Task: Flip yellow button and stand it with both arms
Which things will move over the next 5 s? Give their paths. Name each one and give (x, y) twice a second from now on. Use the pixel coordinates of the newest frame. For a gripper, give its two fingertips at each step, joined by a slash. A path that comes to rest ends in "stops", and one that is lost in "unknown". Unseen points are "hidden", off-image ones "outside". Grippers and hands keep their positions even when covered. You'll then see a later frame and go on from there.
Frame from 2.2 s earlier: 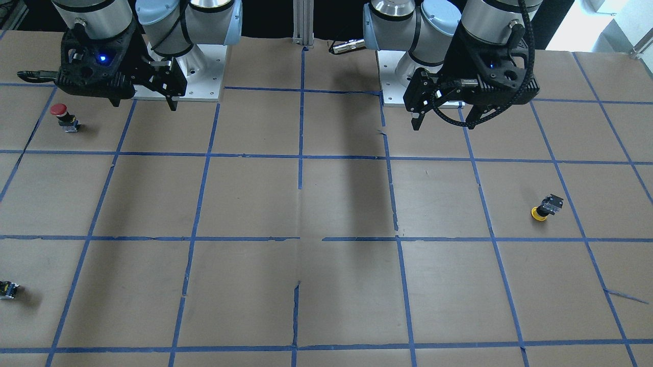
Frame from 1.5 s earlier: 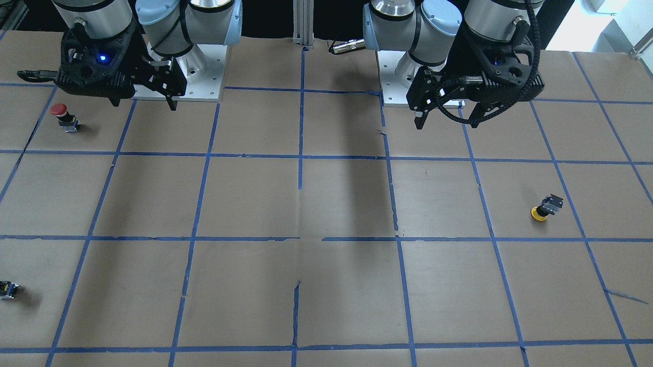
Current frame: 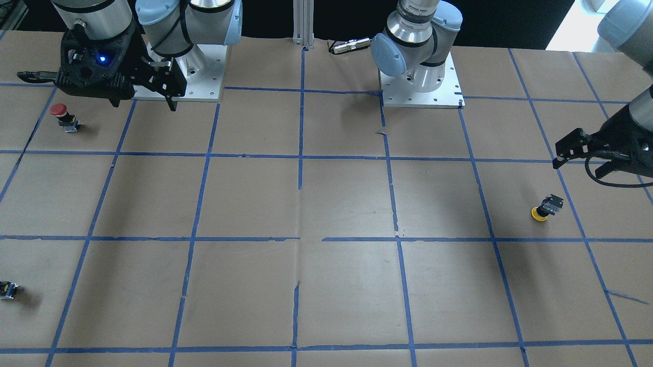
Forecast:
yellow push button: (547, 208) (547, 208) (547, 208) (547, 208) (547, 208) (547, 208) (533, 204) (513, 199) (450, 185) (374, 169) (309, 130)
robot's left gripper: (595, 176)/(556, 167) (590, 200)/(552, 187) (579, 210)/(542, 196) (571, 212)/(536, 197) (568, 213)/(534, 198) (556, 210)/(540, 203) (556, 206)/(540, 199) (520, 199)/(507, 191) (440, 203)/(430, 195) (361, 175)/(354, 164) (294, 116)/(288, 99)
robot's right gripper: (172, 107)/(120, 103) (173, 107)/(121, 103) (173, 107)/(121, 103) (173, 108)/(121, 104) (174, 107)/(123, 103) (172, 107)/(120, 103) (172, 109)/(119, 105) (168, 114)/(115, 110) (162, 117)/(109, 111) (188, 121)/(153, 109) (193, 103)/(188, 78)

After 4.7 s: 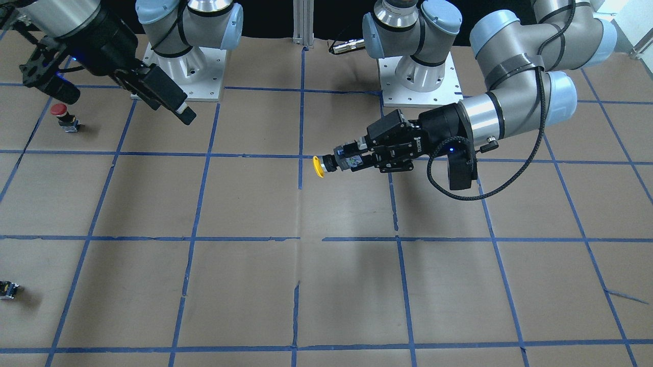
yellow push button: (339, 161) (284, 104) (262, 80) (261, 76) (259, 73) (258, 69) (257, 65) (257, 61) (256, 59) (255, 56) (224, 72)
robot's left gripper: (330, 150)/(324, 136) (279, 99)/(273, 80) (273, 88)/(268, 69) (271, 84)/(266, 65) (269, 81)/(265, 61) (269, 80)/(264, 60) (269, 78)/(264, 58) (269, 73)/(264, 52) (269, 71)/(264, 50) (271, 73)/(264, 48) (284, 82)/(271, 40)
robot's right gripper: (190, 116)/(171, 99) (200, 95)/(200, 66) (212, 75)/(215, 37) (201, 85)/(210, 43) (226, 87)/(230, 45) (237, 82)/(241, 40) (248, 82)/(251, 40) (253, 77)/(255, 44) (256, 71)/(257, 52) (255, 71)/(256, 54) (215, 86)/(219, 68)

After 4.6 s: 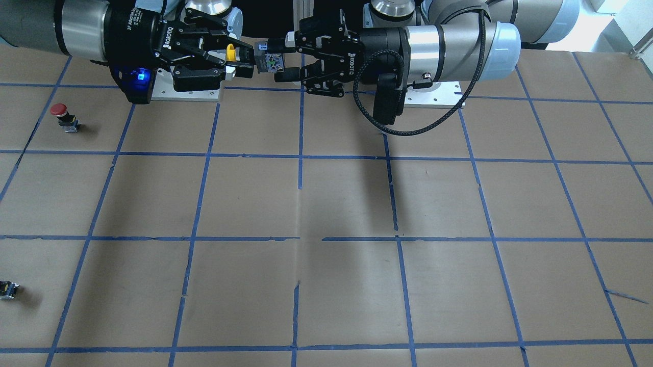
yellow push button: (255, 56) (218, 75) (180, 94) (129, 118) (64, 145) (13, 169) (2, 185) (10, 190) (20, 192) (28, 192) (30, 192)
robot's left gripper: (272, 74)/(265, 46) (289, 87)/(272, 47) (330, 123)/(299, 98) (387, 137)/(347, 132) (452, 125)/(407, 129) (479, 120)/(434, 124) (486, 135)/(439, 139) (488, 147)/(437, 152) (487, 147)/(437, 152) stops
robot's right gripper: (253, 72)/(254, 54) (205, 90)/(210, 72) (166, 112)/(167, 100) (126, 118)/(116, 116) (76, 134)/(57, 139) (17, 169)/outside (7, 179)/outside (14, 181)/(4, 195) (28, 187)/(21, 200) (35, 185)/(29, 198) (37, 185)/(32, 198)

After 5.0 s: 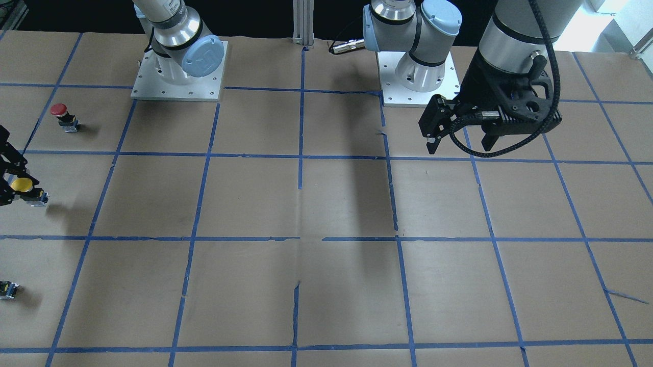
robot's right gripper: (37, 185)/(32, 198) (40, 185)/(35, 199) (41, 183)/(35, 200) (40, 174)/(29, 201) (11, 155)/outside (17, 146)/outside (88, 164)/(39, 182) (179, 159)/(135, 158) (189, 95)/(141, 87) (161, 77)/(115, 66) (175, 99)/(129, 90)

